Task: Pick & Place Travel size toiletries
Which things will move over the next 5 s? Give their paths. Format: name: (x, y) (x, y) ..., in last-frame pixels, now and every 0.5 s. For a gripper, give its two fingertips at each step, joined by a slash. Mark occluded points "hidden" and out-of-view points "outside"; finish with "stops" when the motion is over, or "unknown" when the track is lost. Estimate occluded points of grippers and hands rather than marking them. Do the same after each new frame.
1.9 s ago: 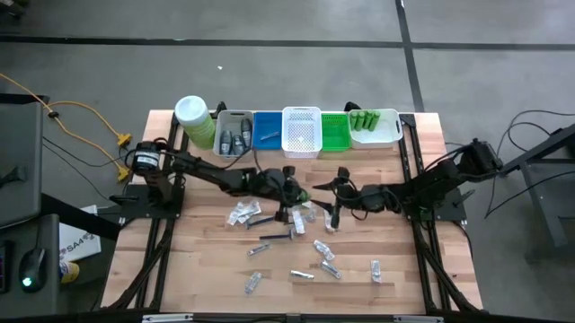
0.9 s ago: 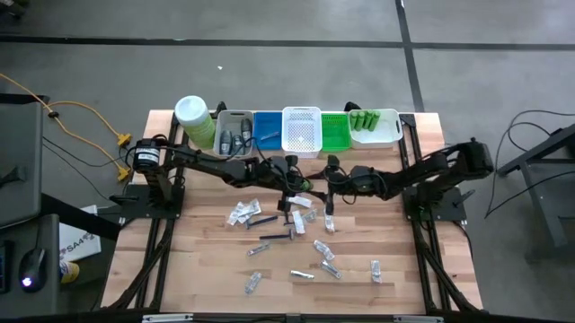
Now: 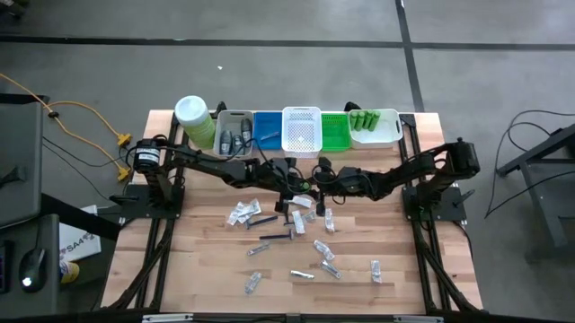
green toiletry tube: (305, 186) (324, 156) hidden hidden hidden hidden hidden hidden hidden hidden (381, 123)
robot's left gripper: (306, 186)/(305, 192) (294, 164)/(294, 175) (277, 150)/(279, 160) (279, 142)/(280, 153) (279, 147)/(280, 157) (279, 148)/(280, 158) (279, 148)/(280, 158) (279, 148)/(280, 158) (279, 147)/(280, 158) (278, 144)/(279, 155) (270, 142)/(272, 152)
robot's right gripper: (296, 189)/(297, 184) (317, 157)/(319, 153) (377, 124)/(381, 123) (388, 119)/(392, 119) (386, 116)/(391, 117) (382, 113)/(386, 114) (381, 113)/(386, 114) (380, 113)/(386, 114) (381, 107)/(387, 108) (361, 118)/(367, 116) (347, 166)/(350, 161)

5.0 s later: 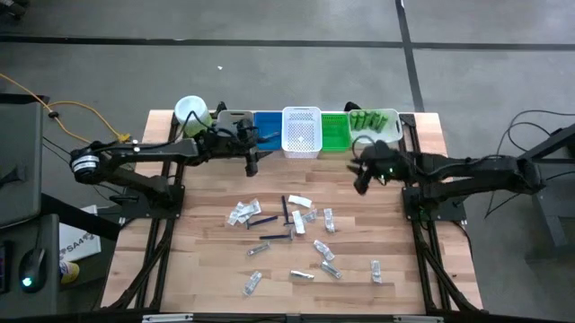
robot's left gripper: (270, 142)/(272, 152) (270, 165)/(272, 176) (268, 193)/(269, 205) (263, 208)/(263, 220) (259, 212)/(259, 224) (259, 212)/(259, 224) (258, 213)/(258, 225) (258, 213)/(258, 225) (258, 213)/(258, 225) (258, 213)/(258, 225) (263, 195)/(265, 207)
robot's right gripper: (347, 166)/(350, 161) (346, 208)/(347, 202) (340, 267)/(338, 261) (329, 276)/(329, 270) (328, 283)/(331, 274) (331, 277)/(338, 267) (335, 277)/(339, 270) (343, 265)/(344, 262) (343, 265)/(343, 261) (342, 266)/(343, 263) (342, 229)/(343, 226)

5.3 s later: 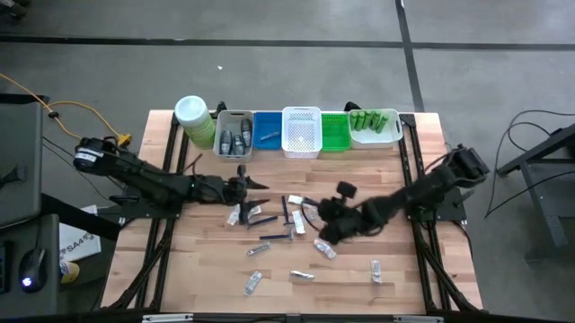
small silver-white tube: (308, 203) (286, 180) (280, 168) (278, 168) (276, 168) (274, 166) (271, 153) hidden hidden hidden (270, 128)
robot's left gripper: (269, 189)/(270, 201) (271, 174)/(272, 185) (272, 166)/(272, 177) (276, 163)/(276, 175) (276, 163)/(277, 172) (276, 165)/(277, 170) (272, 147)/(274, 151) (268, 121)/(271, 124) (270, 122)/(273, 125) (267, 123)/(271, 127) (258, 123)/(265, 131)
robot's right gripper: (321, 205)/(322, 203) (295, 184)/(296, 182) (284, 171)/(284, 168) (277, 170)/(277, 168) (277, 170)/(277, 167) (277, 171)/(277, 168) (282, 170)/(285, 154) (295, 152)/(301, 137) (296, 151)/(303, 137) (297, 153)/(304, 139) (300, 157)/(307, 143)

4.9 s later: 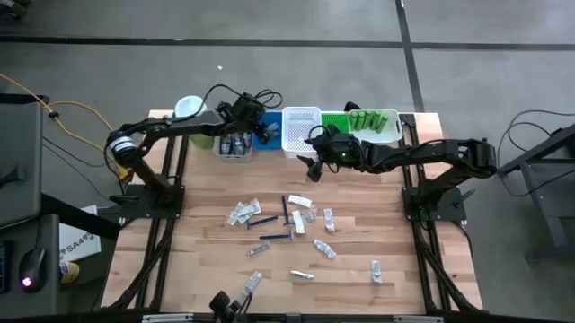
robot's left gripper: (260, 119)/(268, 126) (259, 158)/(264, 166) (256, 204)/(258, 214) (254, 238)/(255, 249) (256, 244)/(258, 254) (255, 244)/(257, 254) (249, 245)/(250, 251) (254, 241)/(255, 244) (268, 173)/(269, 175) (264, 136)/(265, 138) (264, 133)/(266, 134)
robot's right gripper: (298, 155)/(305, 142) (306, 167)/(312, 154) (311, 193)/(315, 179) (314, 210)/(317, 195) (317, 216)/(319, 201) (317, 215)/(319, 200) (318, 217)/(320, 201) (319, 217)/(321, 201) (318, 217)/(321, 201) (318, 214)/(321, 198) (317, 209)/(321, 194)

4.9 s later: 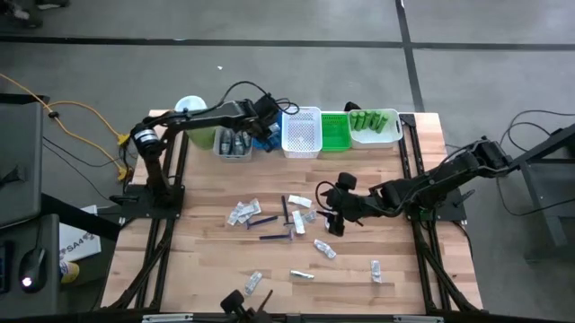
small silver-white tube: (302, 275) (302, 275) (302, 275) (302, 275) (302, 275) (302, 275) (302, 275) (302, 275) (302, 275) (292, 238) (284, 199)
robot's left gripper: (265, 133)/(267, 135) (262, 132)/(267, 139) (259, 134)/(264, 140) (262, 163)/(265, 172) (246, 194)/(249, 203) (242, 210)/(244, 220) (240, 213)/(243, 223) (239, 212)/(242, 222) (237, 208)/(240, 218) (235, 196)/(239, 204) (253, 195)/(256, 205)
robot's right gripper: (317, 210)/(321, 195) (317, 209)/(322, 194) (317, 204)/(322, 189) (316, 221)/(318, 205) (309, 262)/(308, 245) (302, 282)/(303, 265) (306, 284)/(306, 271) (307, 274)/(307, 269) (306, 272)/(306, 270) (296, 241)/(297, 238) (287, 202)/(287, 200)

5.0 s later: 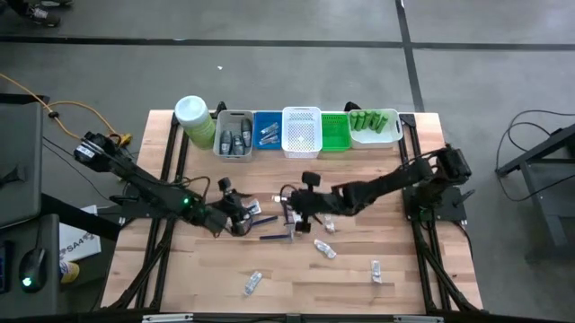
small silver-white tube: (284, 199) (293, 179) (295, 170) (284, 167) (281, 168) (279, 169) (275, 168) (275, 166) (279, 162) (261, 128) hidden
robot's left gripper: (253, 195)/(256, 205) (273, 181)/(275, 192) (278, 166)/(279, 177) (278, 163)/(278, 174) (278, 163)/(278, 173) (277, 161)/(277, 172) (277, 162)/(276, 173) (277, 165)/(276, 169) (277, 159)/(278, 163) (265, 124)/(267, 127) (270, 122)/(272, 124)
robot's right gripper: (287, 202)/(287, 200) (297, 179)/(297, 176) (302, 173)/(302, 170) (284, 168)/(284, 165) (282, 171)/(282, 168) (281, 172)/(281, 170) (278, 170)/(278, 168) (277, 168)/(278, 166) (277, 174)/(278, 158) (290, 157)/(297, 141) (293, 155)/(300, 140)

